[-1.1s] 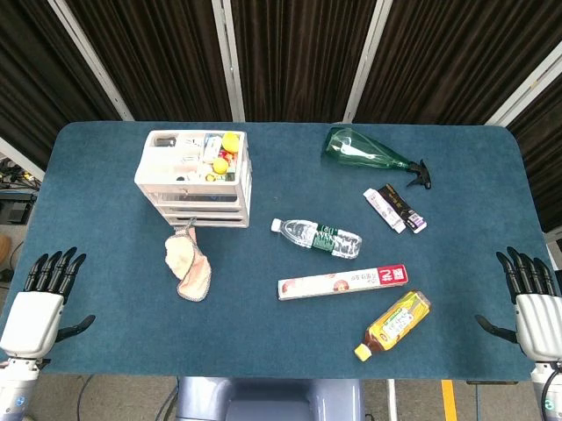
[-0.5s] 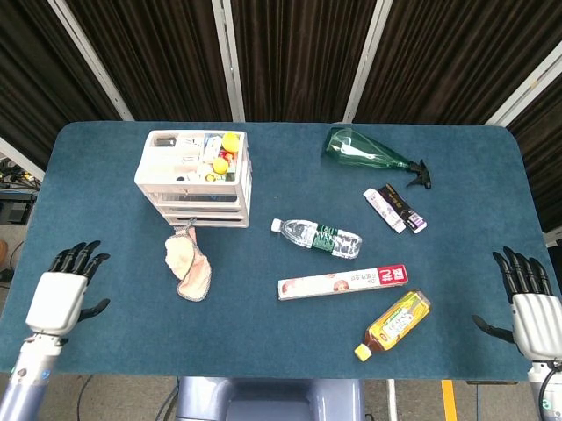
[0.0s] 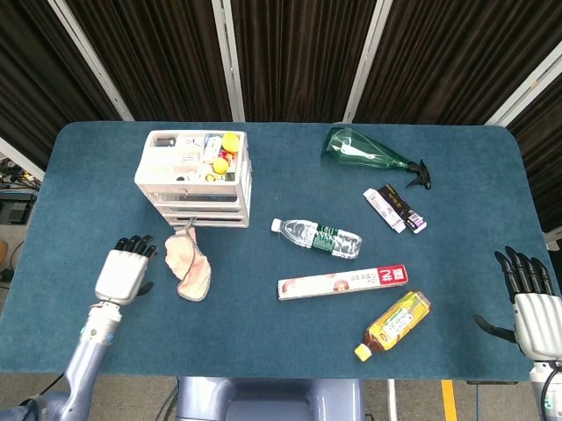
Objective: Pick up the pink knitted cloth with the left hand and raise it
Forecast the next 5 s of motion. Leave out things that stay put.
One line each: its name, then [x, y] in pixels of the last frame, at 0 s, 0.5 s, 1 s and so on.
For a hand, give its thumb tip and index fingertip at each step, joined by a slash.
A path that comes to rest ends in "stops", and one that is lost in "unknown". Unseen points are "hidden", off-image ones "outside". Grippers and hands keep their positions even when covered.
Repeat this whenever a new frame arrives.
pink knitted cloth: [188, 264] [190, 264] [190, 273] [195, 260] [205, 253] [214, 243] [220, 236] [223, 232] [227, 232] [226, 230] [221, 230]
left robot hand: [153, 283]/[156, 248] [180, 280]/[185, 246] [190, 274]/[195, 260] [198, 280]/[200, 254] [204, 274]/[209, 251] [211, 263]/[217, 241] [216, 256]/[224, 233] [220, 253]/[228, 230] stops

